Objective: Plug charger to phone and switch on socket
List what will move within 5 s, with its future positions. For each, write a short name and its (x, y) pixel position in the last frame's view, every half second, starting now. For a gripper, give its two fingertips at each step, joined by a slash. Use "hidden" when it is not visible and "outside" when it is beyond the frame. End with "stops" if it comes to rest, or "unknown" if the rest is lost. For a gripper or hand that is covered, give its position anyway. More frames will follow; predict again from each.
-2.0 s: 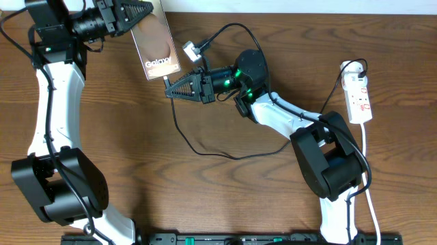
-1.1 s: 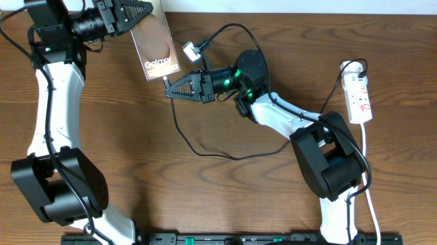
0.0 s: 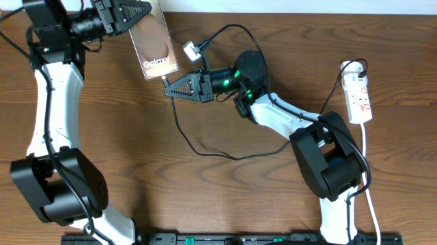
Galaxy smartphone: (152, 37) (152, 36) (152, 36) (152, 36) (154, 38) (143, 43) (126, 62) (132, 91) (137, 111) (143, 126) (146, 131)
black charger cable: (264, 154) (264, 153) (264, 153) (264, 152) (264, 153) (260, 150) (256, 151) (260, 164) (264, 174) (269, 183) (274, 188)
robot's left gripper: (152, 8)/(152, 8) (152, 8)/(152, 8) (153, 8)/(153, 8) (152, 7)/(153, 7) (157, 10)/(157, 10) (138, 9)/(138, 9) (120, 42)/(120, 42) (126, 77)/(127, 76) (130, 96)/(130, 95) (134, 109)/(134, 108) (134, 112)/(135, 111)
robot's right gripper: (166, 91)/(166, 91) (165, 90)/(165, 90) (165, 89)/(165, 89) (164, 88)/(164, 88) (163, 81)/(164, 76) (165, 81)/(166, 74) (178, 73)/(179, 69) (180, 75)/(181, 71) stops

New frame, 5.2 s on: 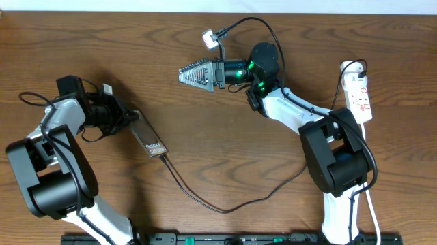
Galaxy smartphone: (147, 133) (148, 134) (148, 134) (150, 134) (153, 133) (155, 133) stops
robot's left gripper: (136, 117)/(137, 116) (136, 118)/(137, 117) (136, 118)/(137, 117) (136, 119)/(138, 117) (136, 119)/(138, 117) (136, 120)/(139, 118) (135, 122)/(140, 117) (132, 126)/(143, 113) (127, 120)/(141, 106) (106, 92)/(129, 82) (105, 91)/(128, 82)
robot's right gripper: (180, 77)/(180, 73) (180, 78)/(180, 73) (180, 78)/(180, 73) (180, 78)/(180, 73) (180, 78)/(180, 73) (180, 78)/(180, 73) (181, 78)/(180, 73) (181, 78)/(180, 73) (181, 79)/(180, 74) (182, 79)/(185, 81) (193, 85)/(208, 95)

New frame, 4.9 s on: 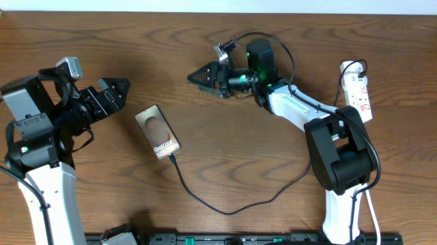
robot's right gripper: (190, 80)/(201, 89) (214, 70)/(239, 76) (323, 34)/(349, 48) (385, 46)/(406, 62) (371, 61)/(391, 74) (359, 74)/(381, 86) (346, 79)/(368, 89) (346, 78)/(368, 88) (344, 77)/(366, 87) stops

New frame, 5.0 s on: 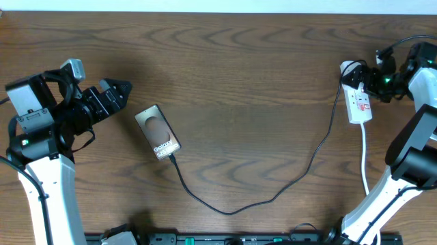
robot's left gripper: (108, 96)/(130, 85) (108, 96)/(130, 85) (108, 96)/(130, 85) (108, 96)/(130, 85) (108, 97)/(131, 86) (108, 97)/(131, 86) (108, 97)/(131, 86) (108, 97)/(131, 86) (108, 97)/(131, 86) (103, 113)/(127, 98) (89, 104)/(125, 97)
robot's right gripper: (343, 79)/(364, 90) (343, 79)/(364, 90) (343, 77)/(363, 89) (341, 76)/(361, 88) (342, 76)/(362, 88) (352, 72)/(374, 86) (357, 80)/(382, 94) stops

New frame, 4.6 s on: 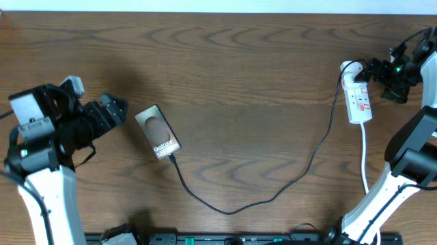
robot's left gripper: (100, 117)/(125, 102) (93, 102)/(130, 99) (110, 128)/(146, 131) (116, 140)/(150, 142) stops
robot's right gripper: (357, 79)/(382, 95) (357, 79)/(382, 95) (357, 79)/(382, 94) (357, 78)/(382, 94) (357, 78)/(382, 94) (357, 78)/(382, 94) (357, 78)/(382, 94) (362, 75)/(389, 91) (382, 57)/(414, 73) (387, 30)/(433, 35) (343, 85)/(390, 80)

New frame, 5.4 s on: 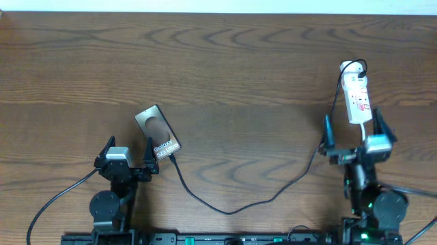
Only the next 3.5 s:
robot's right gripper: (325, 118)/(370, 112) (311, 141)/(349, 136) stops

